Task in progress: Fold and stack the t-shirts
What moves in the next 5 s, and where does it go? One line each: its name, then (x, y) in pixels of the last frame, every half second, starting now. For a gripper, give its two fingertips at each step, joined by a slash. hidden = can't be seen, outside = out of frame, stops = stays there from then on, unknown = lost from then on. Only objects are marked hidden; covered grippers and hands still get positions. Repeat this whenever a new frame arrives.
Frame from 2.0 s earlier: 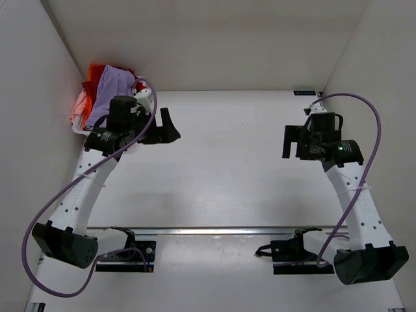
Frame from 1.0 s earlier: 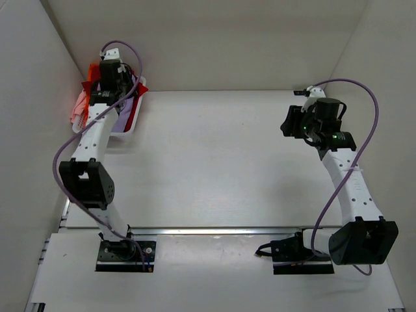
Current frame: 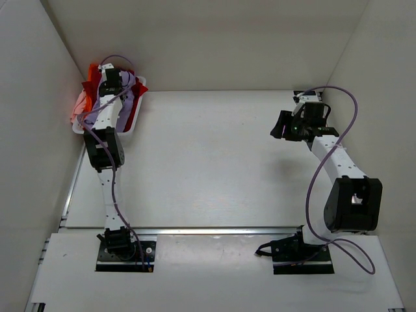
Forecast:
purple t-shirt: (113, 99) (168, 80) (217, 87) (200, 172) (200, 172) (200, 172) (200, 172) (200, 172) (200, 173) (212, 171) (205, 147)
robot's left gripper: (115, 99)/(115, 99) (159, 49)/(159, 49) (171, 55)/(171, 55) (171, 144)/(174, 144) (178, 171)/(184, 171) (187, 169)/(194, 168) (194, 168)/(194, 168) (194, 168)/(194, 168) (187, 152)/(187, 152) (175, 120)/(175, 120) (142, 99)/(142, 99)
robot's right gripper: (272, 133)/(283, 134) (275, 139)/(285, 141) (285, 139)/(296, 141) (269, 149)/(281, 150) (236, 188)/(246, 186) (231, 191)/(242, 189) (224, 200)/(235, 195) (220, 206)/(224, 204) (231, 191)/(232, 190) (259, 165)/(261, 165) (301, 143)/(304, 143)

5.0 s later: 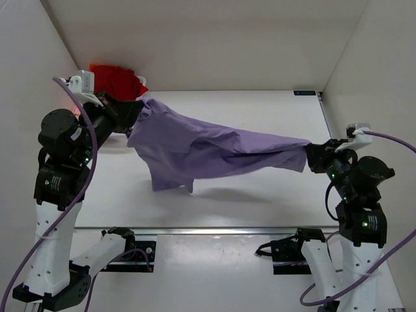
purple t-shirt: (205, 146) (186, 163) (160, 174) (159, 177) (158, 178) (161, 175) (170, 168) (208, 151) (227, 163) (221, 146) (218, 143)
robot's left gripper: (141, 99)/(141, 99) (133, 101)/(133, 101) (144, 115)/(144, 115) (148, 116)/(148, 116) (149, 119)/(149, 119) (151, 121)/(151, 121) (149, 103)/(149, 103) (116, 93)/(116, 93) (155, 110)/(155, 110) (160, 99)/(165, 98) (145, 164)/(155, 161)
robot's right gripper: (305, 143)/(308, 143) (315, 149)/(318, 149) (266, 181)/(269, 181) (218, 206)/(225, 200) (192, 203)/(198, 195) (191, 204)/(192, 203) (213, 162)/(214, 161) (310, 123)/(312, 123) (320, 106)/(323, 106) (300, 87)/(321, 87) (278, 160)/(296, 161)

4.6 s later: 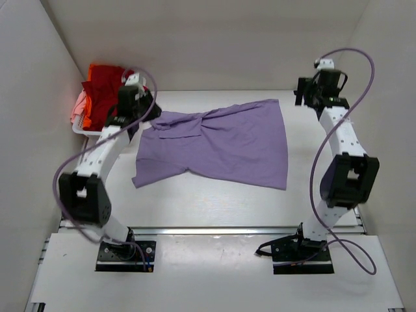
purple t-shirt: (218, 143) (218, 143) (218, 143) (218, 143) (218, 143) (218, 142) (214, 135) (210, 125) (217, 125) (220, 112) (217, 116)
robot's left gripper: (154, 111)/(161, 109) (142, 172)/(153, 169) (136, 178)/(146, 175) (135, 178)/(145, 176) (144, 177)/(144, 177) (148, 166)/(148, 166) (151, 160)/(151, 160) (113, 64)/(113, 64) (137, 59)/(137, 59) (134, 43)/(134, 43) (147, 123)/(147, 123)
robot's right gripper: (299, 99)/(320, 99) (274, 167)/(293, 169) (272, 172)/(289, 175) (272, 173)/(289, 177) (277, 177)/(293, 182) (275, 183)/(287, 187) (282, 178)/(284, 179) (330, 92)/(333, 93) (308, 81)/(310, 82) (320, 55)/(322, 56) (306, 133)/(308, 134)

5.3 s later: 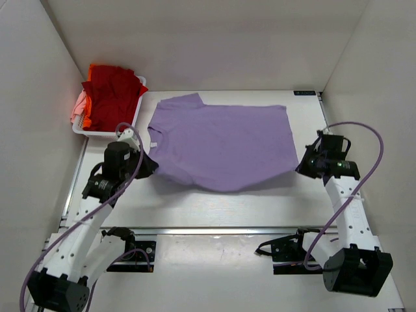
purple t-shirt: (220, 143) (222, 157) (222, 155) stops
robot's left gripper: (157, 163)/(157, 163) (158, 180)/(158, 180) (155, 163)/(155, 163) (154, 156)/(154, 156) (152, 154)/(152, 154) (148, 157)/(152, 155) (162, 170)/(164, 169) (164, 180)/(165, 180) (161, 167)/(165, 166) (169, 114)/(173, 113) (163, 106)/(170, 104)
robot's right gripper: (297, 170)/(299, 170) (295, 188)/(297, 189) (299, 187)/(301, 188) (300, 181)/(302, 182) (300, 176)/(302, 177) (297, 162)/(306, 166) (281, 167)/(286, 169) (286, 164)/(291, 166) (287, 165)/(293, 167) (280, 132)/(288, 134) (277, 134)/(285, 136)

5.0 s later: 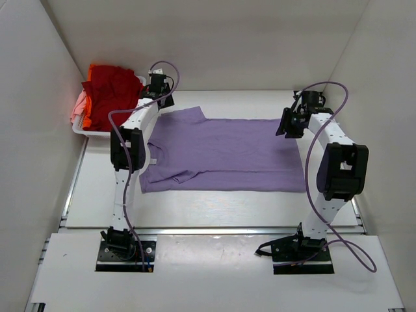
robot's left gripper: (163, 106)/(170, 104) (159, 116)/(167, 114) (169, 119)/(169, 119) (172, 119)/(172, 119) (168, 114)/(168, 114) (166, 101)/(166, 101) (166, 111)/(166, 111) (166, 102)/(167, 102) (171, 106)/(171, 106) (166, 100)/(166, 100) (165, 124)/(165, 124)
robot's right gripper: (277, 134)/(285, 136) (279, 131)/(287, 134) (282, 123)/(293, 127) (284, 117)/(293, 121) (287, 118)/(288, 119) (288, 118)/(289, 118) (289, 119)/(291, 119) (286, 120)/(287, 120) (287, 120)/(288, 121) (291, 122)/(293, 122) (296, 132)/(297, 133)

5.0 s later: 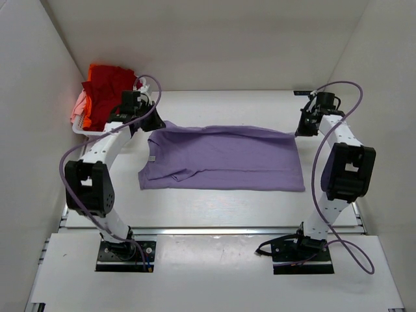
purple t-shirt: (221, 158) (222, 164) (222, 164) (222, 165) (222, 166) (222, 166) (222, 166) (221, 166) (216, 169) (216, 171) (220, 168)
robot's left gripper: (164, 125)/(164, 125) (158, 139)/(158, 139) (157, 154)/(157, 154) (157, 160)/(157, 160) (157, 161)/(157, 161) (160, 147)/(163, 146) (169, 153)/(172, 153) (180, 152)/(180, 152) (188, 128)/(188, 128) (174, 136)/(174, 136) (171, 169)/(171, 169)
robot's right gripper: (297, 134)/(298, 134) (300, 146)/(301, 146) (299, 157)/(300, 157) (303, 163)/(304, 164) (298, 164)/(311, 169) (291, 153)/(305, 157) (285, 154)/(287, 155) (284, 165)/(286, 165) (270, 183)/(272, 184) (283, 168)/(285, 168) (281, 170)/(283, 170)

